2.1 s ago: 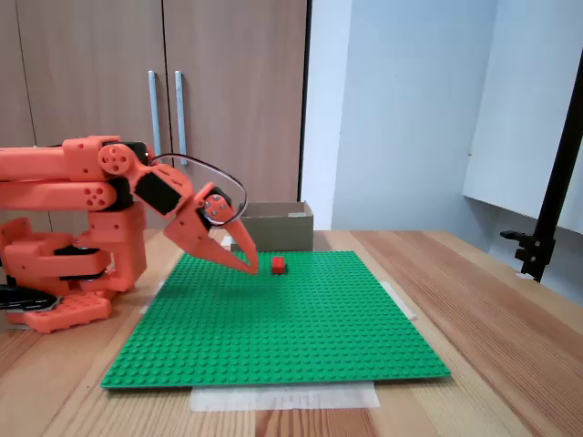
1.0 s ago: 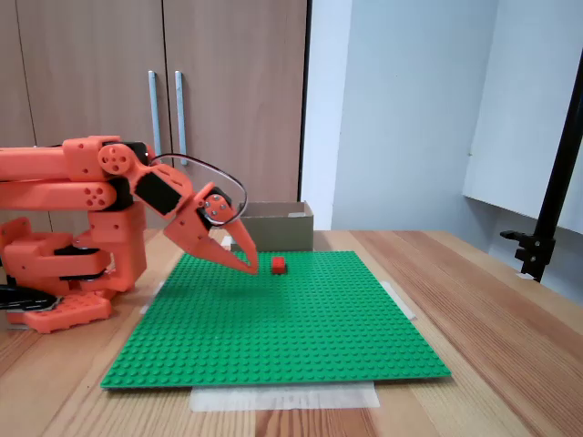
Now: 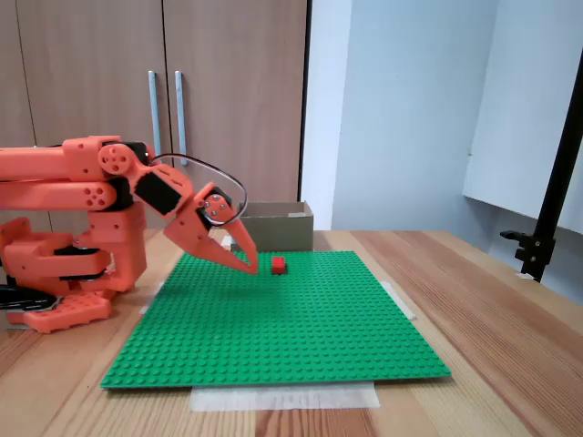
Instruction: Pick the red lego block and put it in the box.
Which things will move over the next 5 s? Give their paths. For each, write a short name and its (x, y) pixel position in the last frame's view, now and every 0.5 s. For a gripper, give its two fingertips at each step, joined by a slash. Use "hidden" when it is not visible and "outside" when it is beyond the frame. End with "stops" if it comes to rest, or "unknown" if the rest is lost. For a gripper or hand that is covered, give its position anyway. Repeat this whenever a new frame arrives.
gripper: (240, 298)/(240, 298) (240, 298)/(240, 298) (240, 298)/(240, 298) (240, 298)/(240, 298) (241, 290)/(241, 290) (253, 253)/(253, 253) (272, 228)/(272, 228) (273, 222)/(273, 222) (268, 239)/(278, 239) (272, 252)/(299, 252) (267, 263)/(294, 264)

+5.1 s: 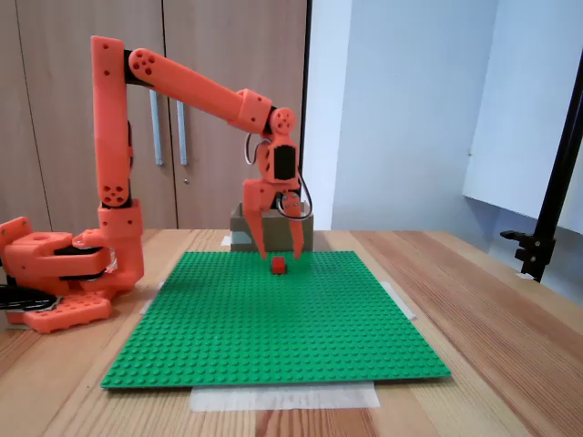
red lego block: (278, 265) (278, 265) (278, 265) (280, 260) (283, 252) (285, 245) (289, 212) (280, 188) (272, 186) (274, 191) (274, 193)
gripper: (268, 264)/(295, 264) (271, 267)/(297, 267) (270, 272)/(295, 271) (273, 272)/(291, 271) (274, 272)/(285, 271) (281, 257)/(291, 256) (287, 216)/(296, 213) (278, 189)/(286, 186) (266, 190)/(274, 187) (270, 197)/(277, 194) (270, 199)/(277, 197)

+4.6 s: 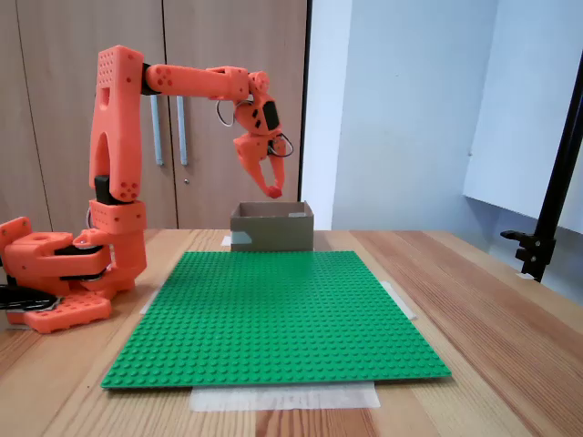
gripper: (271, 197)/(278, 194) (270, 199)/(277, 196) (270, 199)/(277, 197) (268, 200)/(278, 197) (266, 198)/(278, 194) (268, 193)/(278, 188) (268, 190)/(272, 187) (274, 199)/(274, 199) (266, 227)/(266, 227) (248, 261)/(248, 261) (241, 282)/(242, 282)

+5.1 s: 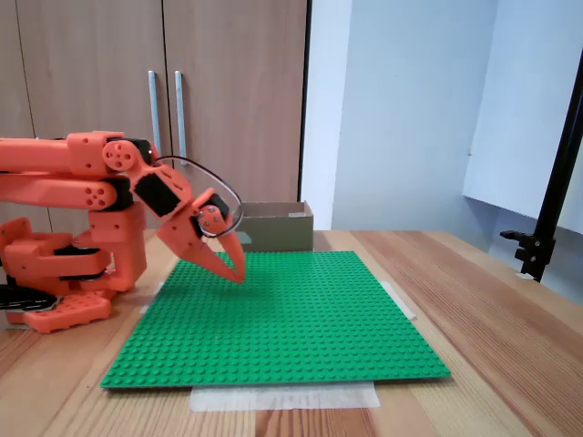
gripper: (240, 284)/(241, 284) (238, 288)/(239, 288) (233, 296)/(233, 296) (229, 302)/(229, 302) stops

